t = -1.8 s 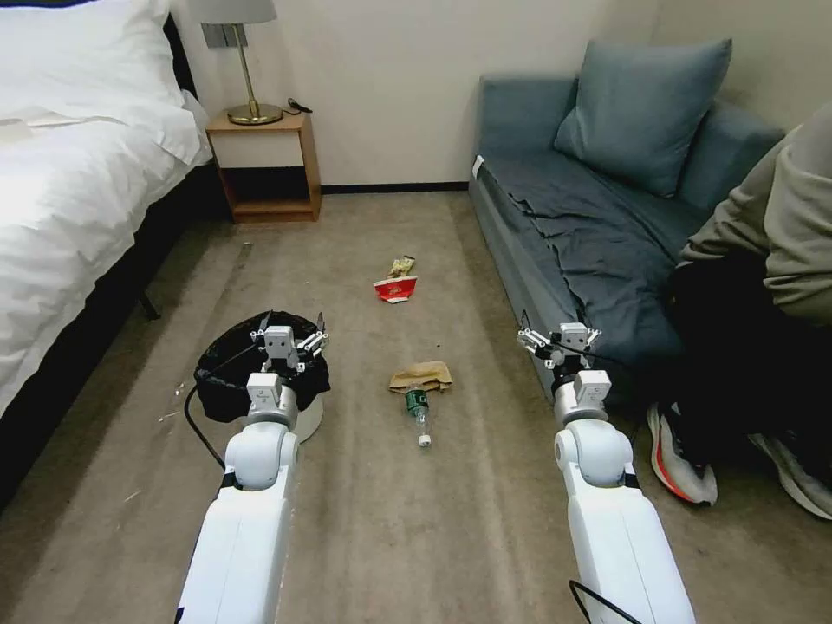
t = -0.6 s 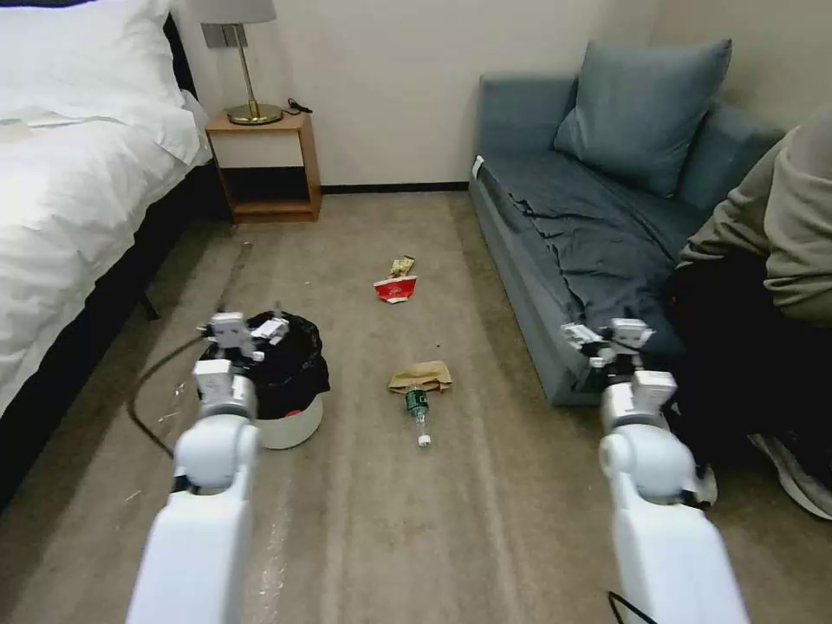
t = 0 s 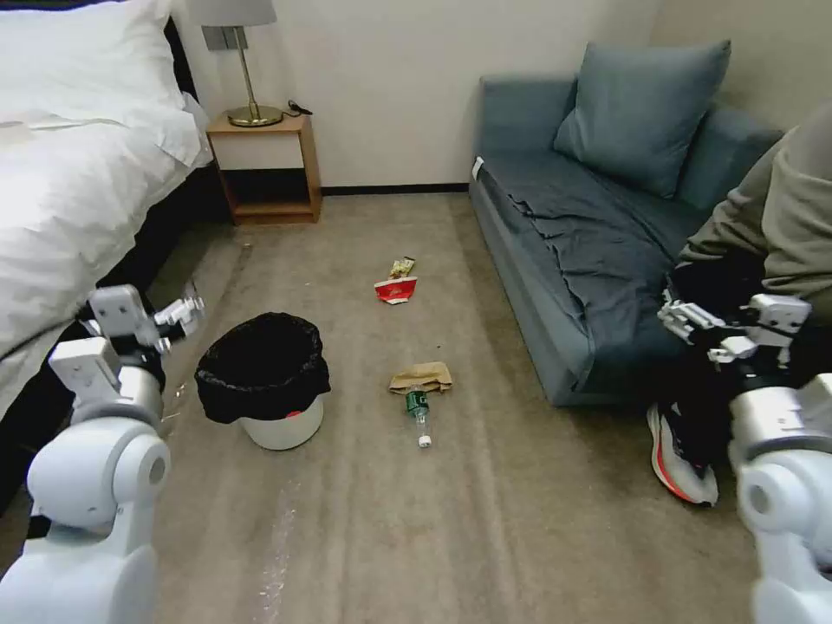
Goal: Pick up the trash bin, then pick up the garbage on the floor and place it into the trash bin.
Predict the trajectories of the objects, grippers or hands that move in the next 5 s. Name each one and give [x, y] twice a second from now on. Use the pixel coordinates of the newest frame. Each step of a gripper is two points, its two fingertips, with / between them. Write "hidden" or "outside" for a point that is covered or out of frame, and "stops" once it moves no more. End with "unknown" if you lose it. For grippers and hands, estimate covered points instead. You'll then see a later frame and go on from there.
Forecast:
white trash bin with black liner: [264, 380] [264, 380] [264, 380] [264, 380] [264, 380] [271, 376] [279, 373] [271, 373] [240, 380] [208, 378] [220, 372]
robot's left gripper: [118, 303]/[195, 292] [127, 331]/[199, 319] [131, 358]/[194, 341] [168, 393]/[216, 364] [193, 390]/[233, 358] [218, 395]/[247, 368] [244, 390]/[255, 381] [236, 393]/[236, 392] [188, 392]/[189, 392] [135, 385]/[137, 384] [147, 376]/[148, 376]
robot's right gripper: [747, 283]/[668, 276] [729, 278]/[652, 276] [646, 290]/[584, 300] [593, 336]/[537, 338] [589, 343]/[532, 348] [573, 353]/[517, 361] [569, 356]/[513, 365] [560, 357]/[504, 366] [560, 358]/[504, 366] [564, 348]/[506, 353] [572, 346]/[513, 352]

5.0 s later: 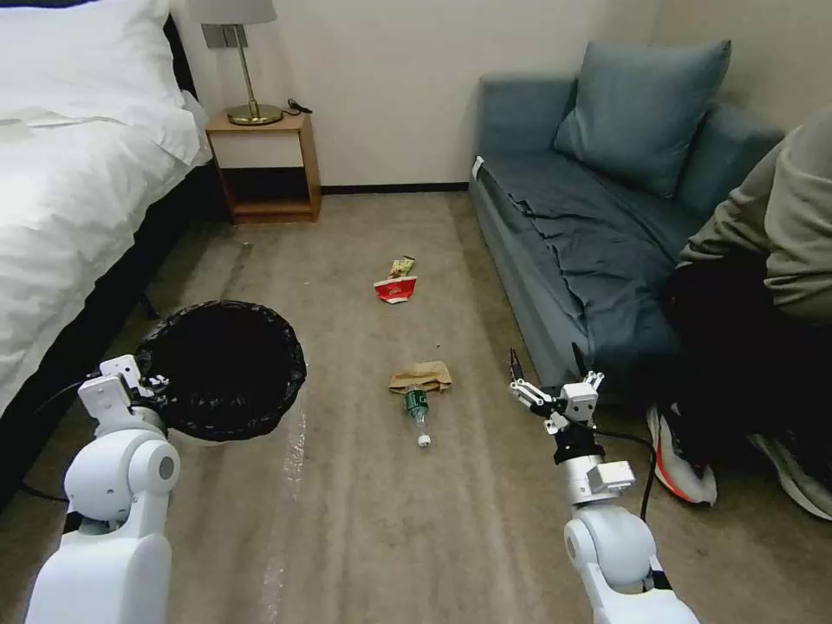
white trash bin with black liner: [220, 372] [216, 376] [217, 375] [218, 373] [217, 370] [212, 370] [215, 378] [223, 387] [232, 400] [239, 411] [241, 411]
plastic bottle with green label: [419, 415] [417, 417] [417, 428] [418, 441] [420, 460] [421, 494] [422, 522] [422, 528] [422, 528] hidden [422, 528]
brown paper bag: [421, 377] [420, 380] [420, 389] [421, 401] [423, 416] [424, 444] [424, 467] stops
crushed red paper cup: [395, 289] [394, 291] [394, 297] [394, 303] [395, 312] [395, 328] [395, 342] stops
robot's left gripper: [147, 376]/[148, 376] [144, 381]/[146, 381] [146, 380]/[147, 380] [143, 379]/[145, 378] [147, 376]/[148, 375] [139, 374]/[140, 373] [142, 378]/[143, 377] [152, 388]/[154, 387] [167, 401]/[168, 400] [170, 409]/[172, 408] [173, 409]/[174, 409]
robot's right gripper: [572, 346]/[513, 352] [561, 353]/[504, 362] [556, 357]/[499, 366] [556, 359]/[499, 368] [556, 362]/[499, 372] [551, 365]/[495, 376] [542, 365]/[487, 377] [500, 392]/[449, 401] [478, 472]/[430, 476] [426, 517]/[378, 520] [437, 519]/[391, 525]

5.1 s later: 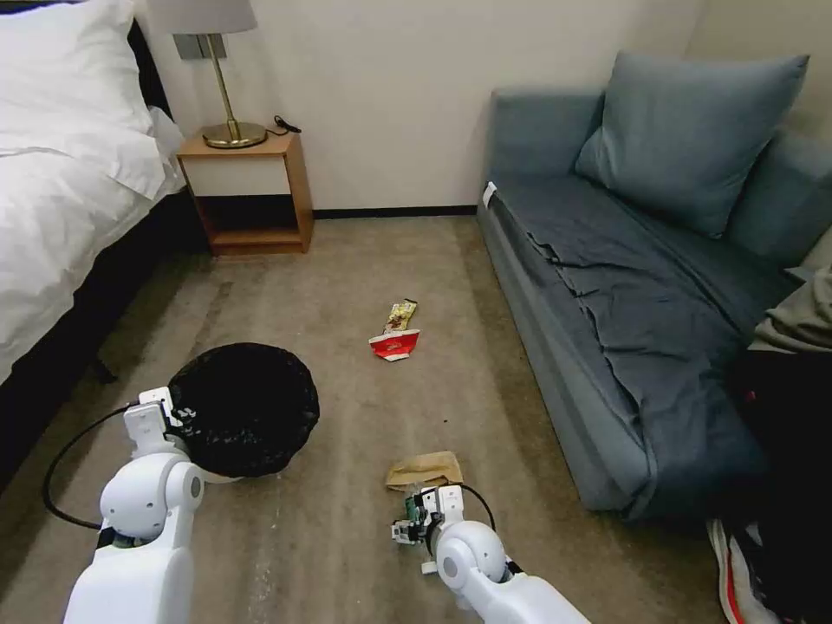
white trash bin with black liner: [242, 411] [239, 417] [239, 420] [239, 421] [243, 418] [255, 413] [268, 411] [273, 409] stops
plastic bottle with green label: [422, 528] [422, 528] [422, 529] [422, 530] [425, 499] [402, 418] [342, 335] [322, 364] [302, 392] [285, 415] [281, 419]
robot's left gripper: [174, 410]/[176, 409] [170, 415]/[172, 415] [167, 418]/[169, 418] [167, 421]/[169, 421] [173, 418]/[174, 417] [187, 415]/[188, 414] [203, 412]/[204, 412] [215, 412]/[217, 412] [217, 410]/[219, 409] [220, 410]/[221, 409] [210, 407]/[211, 406]
robot's right gripper: [441, 519]/[396, 524] [435, 524]/[392, 532] [432, 527]/[402, 533] [427, 528]/[415, 530] [431, 503]/[420, 505] [412, 395]/[401, 396] [343, 332]/[330, 335] [301, 348]/[288, 350] [304, 378]/[287, 384] [315, 370]/[269, 385] [370, 309]/[318, 317]

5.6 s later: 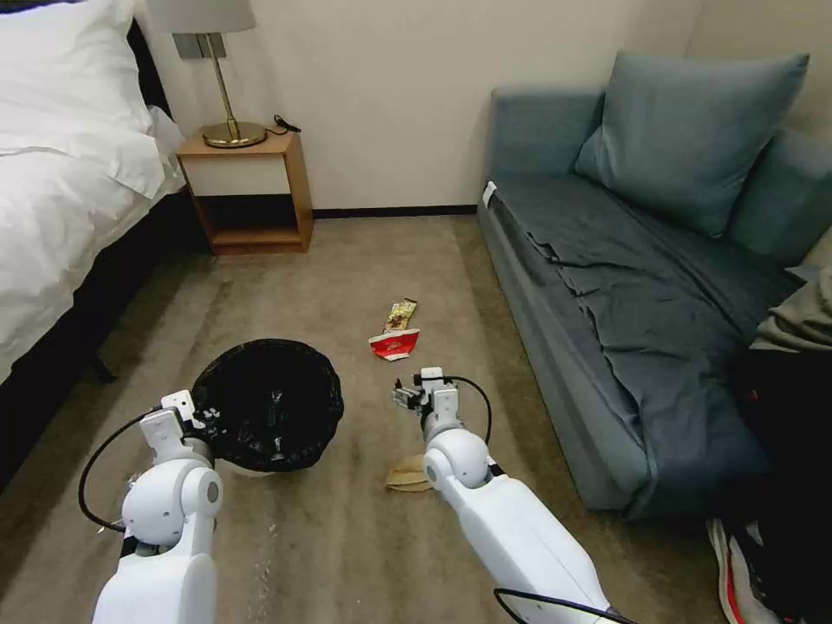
plastic bottle with green label: [276, 423] [275, 423] [275, 423] [276, 421] [276, 420] [273, 421] [273, 421] [273, 424] [281, 424] [288, 425] [293, 425]
brown paper bag: [425, 472] [425, 473] [425, 475] [426, 478] [425, 481] [424, 482] [416, 462] [400, 398] [353, 387] [305, 376] [282, 389]
robot's left gripper: [203, 409]/[205, 409] [209, 412]/[210, 411] [203, 411]/[204, 410] [204, 408]/[205, 407] [202, 408]/[203, 407] [198, 409]/[200, 408] [200, 410]/[201, 410] [201, 412]/[202, 412] [208, 413]/[210, 413] [216, 411]/[217, 411] [225, 413]/[227, 413]
robot's right gripper: [442, 378]/[398, 381] [465, 422]/[424, 427] [459, 449]/[421, 456] [463, 466]/[428, 475] [451, 465]/[436, 469] [446, 467]/[446, 467] [439, 431]/[438, 431] [429, 374]/[429, 374] [397, 312]/[397, 312] [339, 317]/[339, 317] [316, 344]/[316, 344]

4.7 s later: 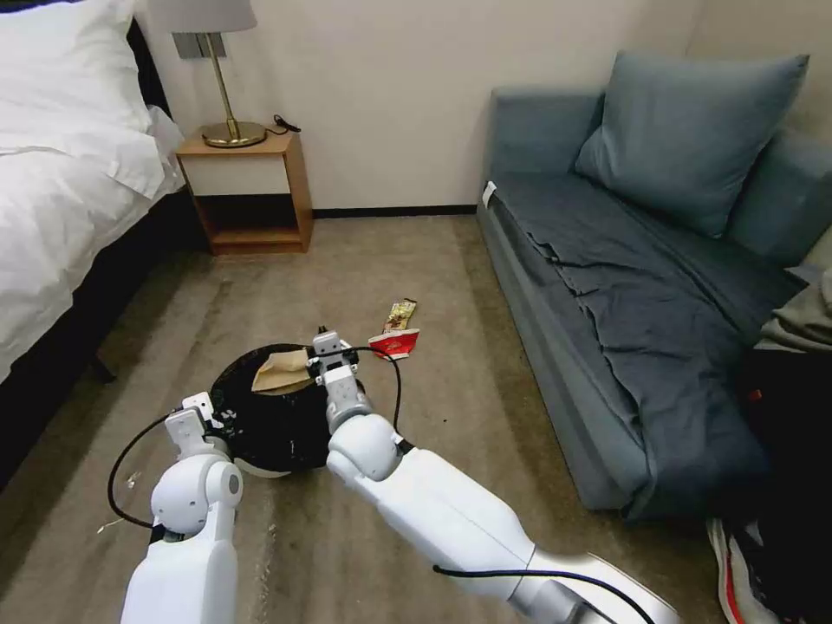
white trash bin with black liner: [281, 409] [283, 410] [284, 411] [283, 411] [277, 407] [275, 404] [270, 400] stops
plastic bottle with green label: [291, 425] [294, 424] [294, 423] [293, 421] [289, 416] [288, 413] [285, 410] stops
brown paper bag: [286, 372] [280, 400] [277, 424] [281, 441] [277, 438] [276, 435] [272, 432] stops
crushed red paper cup: [395, 345] [395, 345] [395, 345] [395, 345] [395, 345] [395, 345] [395, 345] [394, 346] [392, 371] [389, 397] [387, 442]
robot's left gripper: [220, 412]/[221, 411] [231, 413]/[233, 412] [226, 413]/[227, 413] [224, 412]/[226, 412] [220, 411]/[221, 410] [216, 410]/[218, 409] [213, 404]/[215, 404] [206, 399]/[207, 398] stops
robot's right gripper: [322, 330]/[322, 330] [314, 354]/[314, 354] [330, 350]/[303, 360] [394, 321]/[345, 329] [484, 364]/[438, 363] [495, 364]/[447, 362] [496, 365]/[448, 364] [491, 373]/[443, 373] [497, 376]/[449, 376] stops

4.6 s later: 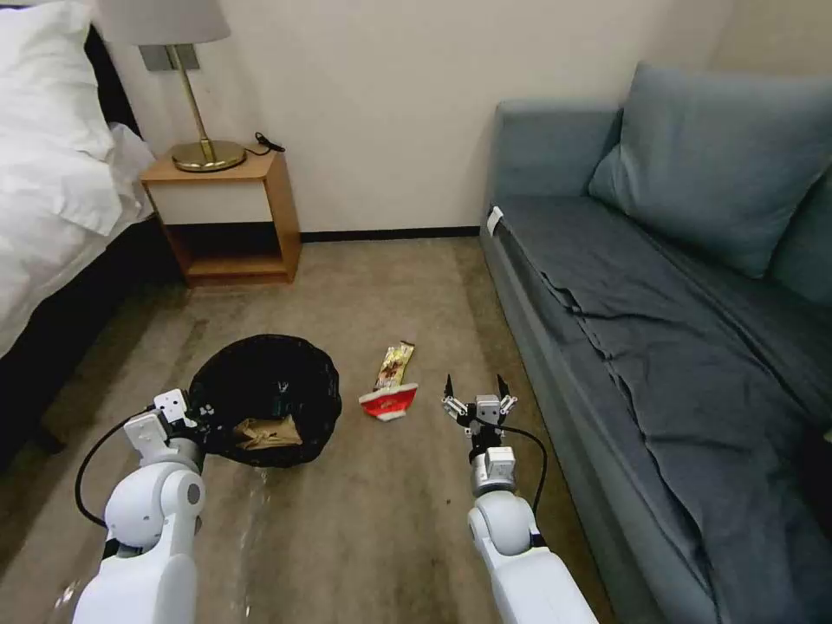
crushed red paper cup: [389, 402] [386, 452] [386, 467] stops
robot's left gripper: [204, 404]/[205, 404] [207, 404]/[208, 404] [208, 404]/[210, 404] [214, 404]/[215, 403] [216, 400]/[217, 399] [214, 391]/[215, 390] [208, 391]/[210, 390] [202, 402]/[203, 401] stops
robot's right gripper: [497, 378]/[449, 378] [495, 380]/[447, 382] [482, 380]/[434, 385] [461, 376]/[416, 389] [464, 378]/[420, 390] [447, 378]/[407, 400] [397, 403]/[374, 443] [374, 438]/[368, 485] [393, 441]/[385, 484] [405, 448]/[394, 485] [403, 459]/[398, 474]

